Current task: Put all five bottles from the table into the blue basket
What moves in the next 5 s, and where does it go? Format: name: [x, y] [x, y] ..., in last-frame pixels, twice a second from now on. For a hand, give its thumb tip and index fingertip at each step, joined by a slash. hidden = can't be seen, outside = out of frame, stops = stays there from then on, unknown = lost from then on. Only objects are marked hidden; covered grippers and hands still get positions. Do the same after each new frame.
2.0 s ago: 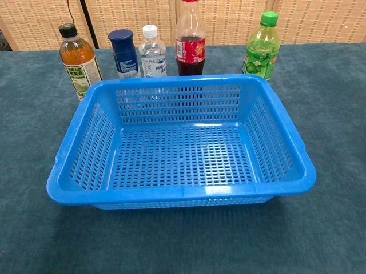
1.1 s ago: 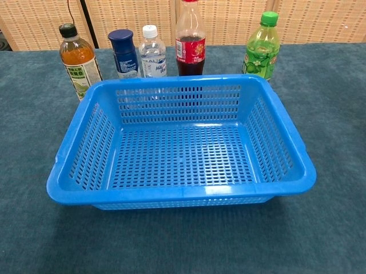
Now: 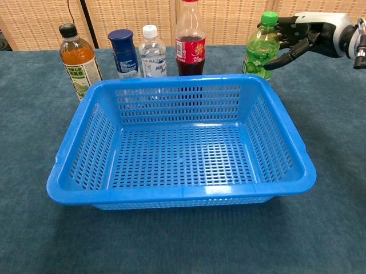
green tea bottle with green cap: [260, 59] [261, 58] [269, 27] [261, 33] [248, 67] [234, 97] stops
cola bottle with red label: [190, 54] [190, 54] [190, 54] [190, 54] [190, 54] [190, 54] [190, 54] [190, 54] [190, 54] [192, 49] [210, 17]
right robot hand: [265, 67]/[257, 26] [248, 61]/[244, 33] [256, 22]/[255, 0] [248, 26]/[243, 0] [232, 69]/[227, 42] [256, 73]/[234, 11] [268, 37]/[253, 0] [211, 66]/[203, 28] [185, 53]/[186, 22] [180, 41]/[184, 20] [185, 16]/[189, 0]

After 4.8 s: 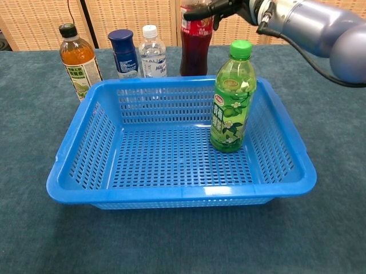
green tea bottle with green cap: [233, 98] [233, 98] [231, 99] [230, 99] [230, 99] [230, 99] [230, 101] [230, 103] [222, 98] [211, 93] [211, 94]
cola bottle with red label: [197, 27] [230, 1] [260, 7] [274, 11] [240, 37] [244, 73] [256, 106] [260, 128] [223, 147] [188, 165] [187, 167]
right robot hand: [185, 16]/[189, 0] outside outside outside [240, 18]/[220, 0] [242, 73]/[215, 31] [263, 103]/[223, 30] [294, 100]/[240, 0] outside outside outside

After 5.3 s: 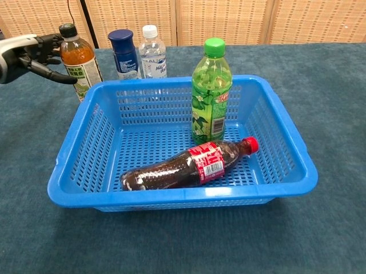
amber tea bottle with black cap: [83, 71] [80, 61] [56, 29] [73, 33] [135, 87] [137, 116] [124, 112] stops
blue and white bottle: [128, 68] [128, 68] [128, 68] [128, 68] hidden [128, 68] [128, 68] [128, 68] [128, 68] [126, 67] [118, 62]
left robot hand: [77, 81]/[74, 38] [93, 70]/[85, 39] [69, 37]/[61, 5] [80, 42]/[86, 13] [143, 104]/[160, 54] [115, 109]/[135, 44] [44, 44]/[49, 7] [61, 51]/[58, 9] [113, 65]/[108, 27] [136, 69]/[127, 40] [128, 62]/[130, 48]

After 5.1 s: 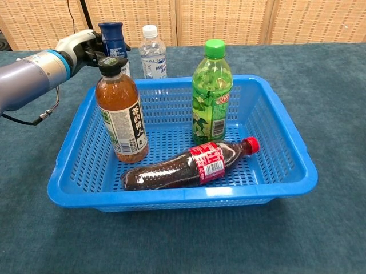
cola bottle with red label: [188, 167] [188, 167] [188, 167] [188, 167] [187, 166] [182, 161] stops
blue and white bottle: [117, 62] [74, 13] [60, 2] [110, 24] [187, 83] [247, 152] [256, 159] stops
clear water bottle with white cap: [154, 64] [154, 64] [154, 64] [154, 64] [154, 64] [154, 64] [154, 64] [154, 64] [154, 64] [154, 63] [154, 49]
left robot hand: [127, 60]/[130, 49] [79, 5]/[78, 3] outside outside [192, 91]/[220, 55] [173, 85]/[197, 8] outside [109, 26]/[104, 0] [134, 49]/[133, 9] [150, 61]/[145, 28] [159, 52]/[154, 27]

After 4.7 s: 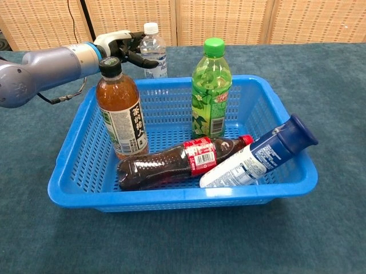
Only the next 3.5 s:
amber tea bottle with black cap: [121, 111] [121, 111] [121, 111] [121, 111] [121, 111] [121, 110] [121, 107] [122, 104]
blue and white bottle: [257, 159] [257, 159] [257, 159] [257, 159] [257, 159] [252, 157] [249, 156] [248, 155]
clear water bottle with white cap: [155, 62] [154, 39] [160, 1] [158, 8] [182, 66] [184, 106] [187, 128] [191, 126]
left robot hand: [158, 64]/[152, 35] [160, 42]/[156, 21] outside outside [180, 88]/[221, 41] [144, 68]/[167, 15] [122, 55]/[134, 0] outside

